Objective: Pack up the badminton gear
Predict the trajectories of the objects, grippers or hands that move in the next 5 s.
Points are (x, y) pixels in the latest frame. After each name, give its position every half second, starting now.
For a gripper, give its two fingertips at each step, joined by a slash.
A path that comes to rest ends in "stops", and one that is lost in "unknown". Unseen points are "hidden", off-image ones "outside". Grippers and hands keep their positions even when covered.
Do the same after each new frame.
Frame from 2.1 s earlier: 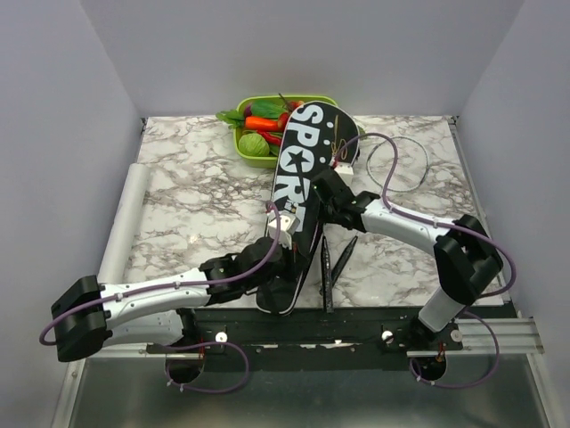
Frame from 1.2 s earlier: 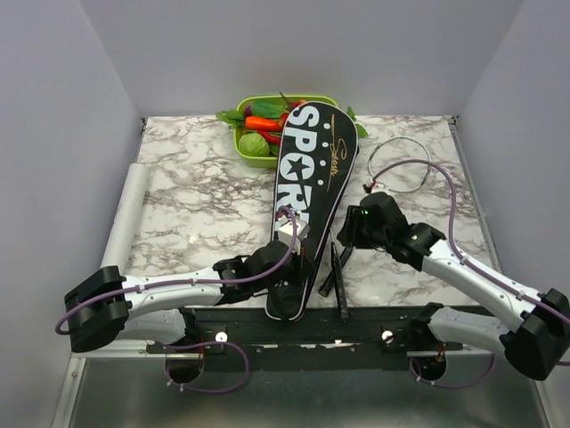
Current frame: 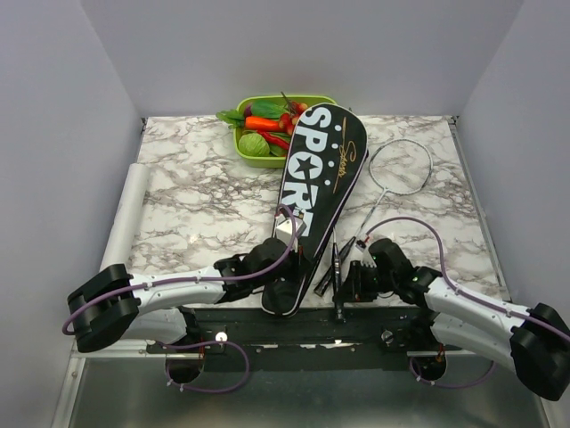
black SPORT racket bag: (314, 191) (314, 188) (313, 182) (310, 176) (303, 167) stops
badminton racket with black handle: (332, 223) (326, 209) (316, 203) (308, 195) (304, 186) (303, 185) (303, 185) (301, 182) (298, 180) hidden hidden
robot's left gripper: (312, 263)/(312, 263) (314, 261)/(314, 261) (317, 258)/(317, 258) (308, 264)/(314, 267) (284, 247)/(301, 252) (230, 258)/(248, 256) (232, 245)/(236, 244) (249, 243)/(250, 243) (255, 248)/(255, 248) (262, 258)/(262, 258) (253, 258)/(253, 258)
robot's right gripper: (336, 298)/(338, 299) (325, 286)/(328, 287) (305, 279)/(308, 280) (299, 275)/(302, 276) (295, 265)/(298, 266) (293, 260)/(295, 261) (293, 260)/(296, 261) (290, 258)/(293, 259) (279, 254)/(282, 255) (264, 250)/(274, 251) (289, 246)/(303, 248)

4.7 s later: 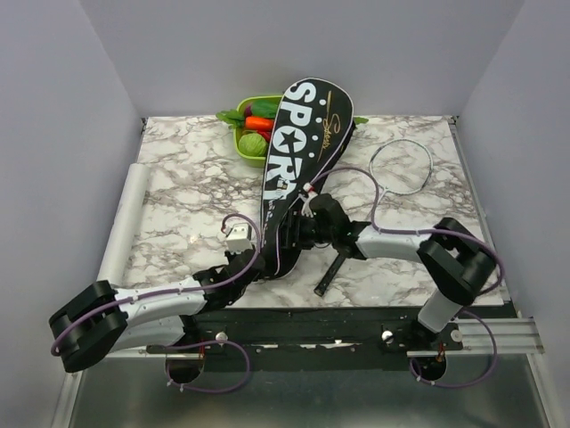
black SPORT racket bag: (302, 161) (302, 163) (303, 165) (303, 167) (303, 168) (303, 168) (301, 168) (300, 167) (304, 168) (307, 169) (310, 170)
white-framed badminton racket: (370, 213) (370, 213) (370, 213) (370, 213) (368, 213) (372, 215) (372, 218) (371, 227) (368, 245) (361, 259) (357, 268)
robot's left gripper: (259, 260)/(259, 260) (252, 257)/(252, 257) (260, 247)/(270, 248) (265, 241)/(283, 246) (269, 237)/(289, 244) (281, 244)/(302, 254) (278, 244)/(297, 256) (279, 247)/(279, 247) (289, 245)/(289, 245) (297, 240)/(297, 240) (299, 239)/(299, 239)
robot's right gripper: (270, 244)/(281, 245) (314, 250)/(334, 253) (357, 233)/(378, 242) (356, 229)/(373, 237) (361, 228)/(361, 228) (370, 231)/(370, 231) (371, 234)/(371, 234) (370, 244)/(370, 244) (372, 265)/(372, 265) (362, 281)/(362, 281) (356, 286)/(356, 286)

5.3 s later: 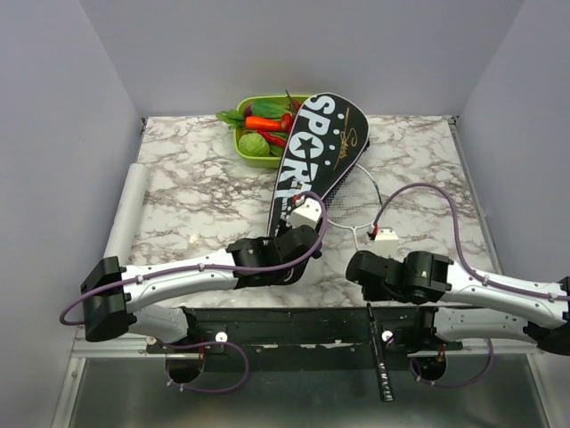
black SPORT racket bag: (313, 171) (316, 174) (320, 177) (330, 188) (324, 185) (317, 180) (317, 182) stops
white-framed badminton racket: (363, 272) (363, 268) (363, 262) (353, 239) (335, 207) (323, 199) (326, 200) (329, 202) stops
robot's left gripper: (299, 237)/(299, 237) (300, 237)/(300, 237) (300, 234)/(300, 234) (297, 239)/(297, 239) (295, 253)/(295, 253) (301, 260)/(301, 260) (308, 263)/(308, 263) (308, 263)/(308, 263) (311, 263)/(311, 263) (305, 245)/(327, 254) (265, 252)/(265, 252)
robot's right gripper: (366, 289)/(366, 289) (369, 286)/(369, 286) (365, 276)/(365, 276) (353, 250)/(353, 250) (335, 219)/(335, 219) (316, 210)/(316, 210) (322, 217)/(335, 221) (329, 254)/(341, 256) (324, 273)/(334, 275) (324, 273)/(328, 274) (324, 270)/(328, 272)

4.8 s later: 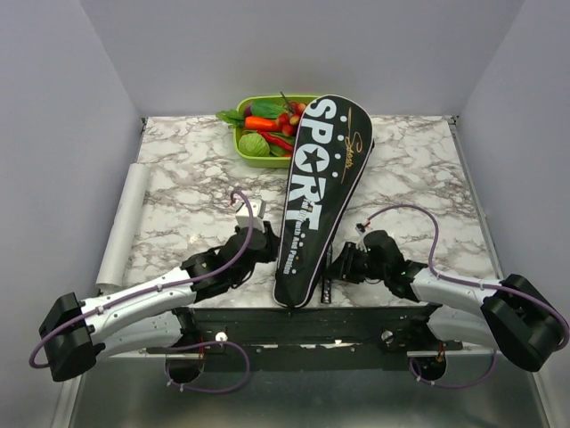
black SPORT racket bag: (322, 182) (322, 182) (322, 180) (322, 185) (322, 186) (323, 186) (324, 186) (323, 187) (336, 195) (348, 232) (344, 217)
robot's left gripper: (272, 238)/(279, 239) (277, 259)/(277, 259) (285, 265)/(285, 265) (284, 269)/(284, 269) (272, 258)/(272, 258) (315, 244)/(316, 244) (331, 253)/(331, 253) (327, 253)/(327, 253) (316, 258)/(316, 258) (302, 261)/(303, 261) (302, 280)/(302, 280)
robot's right gripper: (324, 273)/(328, 274) (321, 271)/(325, 272) (305, 267)/(309, 268) (293, 266)/(305, 269) (331, 255)/(354, 264) (364, 194)/(385, 210) (360, 167)/(374, 181) (352, 161)/(356, 167) (368, 170)/(368, 170) (396, 223)/(396, 223) (389, 216)/(389, 216)

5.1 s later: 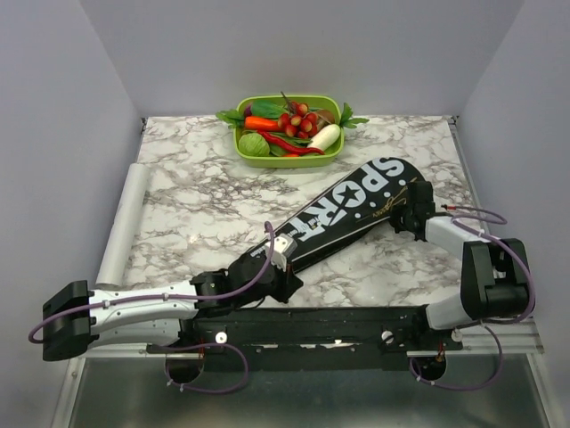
black SPORT racket bag: (343, 213) (332, 209) (329, 210) (328, 200) (327, 198) (325, 196) (323, 194) stops
robot's left gripper: (303, 282)/(303, 282) (297, 276)/(297, 276) (279, 258)/(279, 258) (276, 233)/(276, 233) (268, 235)/(268, 235) (266, 236)/(266, 236) (263, 236)/(263, 236) (258, 239)/(258, 239) (286, 238)/(286, 238) (293, 232)/(293, 232) (268, 220)/(268, 220)
robot's right gripper: (388, 215)/(388, 215) (377, 211)/(384, 228) (392, 222)/(408, 234) (401, 218)/(413, 226) (397, 214)/(409, 219) (395, 214)/(400, 216) (391, 208)/(398, 210) (386, 206)/(393, 207) (393, 198)/(407, 200) (393, 201)/(406, 203) (382, 206)/(393, 209)

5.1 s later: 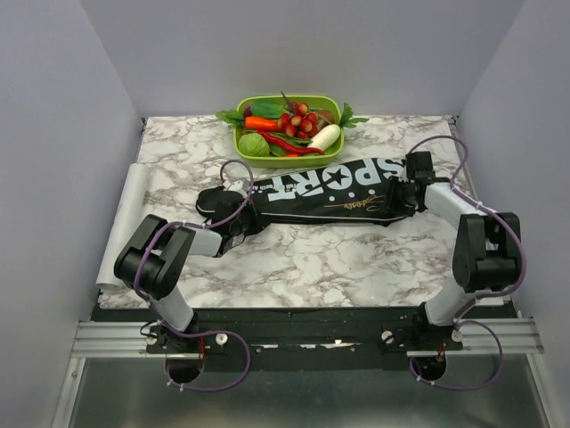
black SPORT racket bag: (321, 193) (319, 200) (319, 200) (319, 199) (318, 193) (318, 192) (316, 191) (311, 193) (314, 193) (335, 195) (338, 197)
robot's left gripper: (268, 220)/(268, 220) (267, 222)/(267, 222) (268, 222)/(268, 222) (268, 223)/(268, 223) (268, 223)/(268, 223) (268, 223)/(268, 223) (268, 223)/(268, 223) (270, 223)/(270, 223) (271, 227)/(271, 227) (244, 199)/(255, 197) (240, 226)/(249, 225)
robot's right gripper: (380, 212)/(391, 215) (372, 225)/(383, 228) (370, 234)/(378, 238) (367, 235)/(378, 239) (372, 225)/(380, 228) (377, 225)/(377, 225) (374, 224)/(374, 224) (336, 223)/(336, 223) (329, 222)/(329, 222) (372, 216)/(372, 216) (376, 219)/(376, 219)

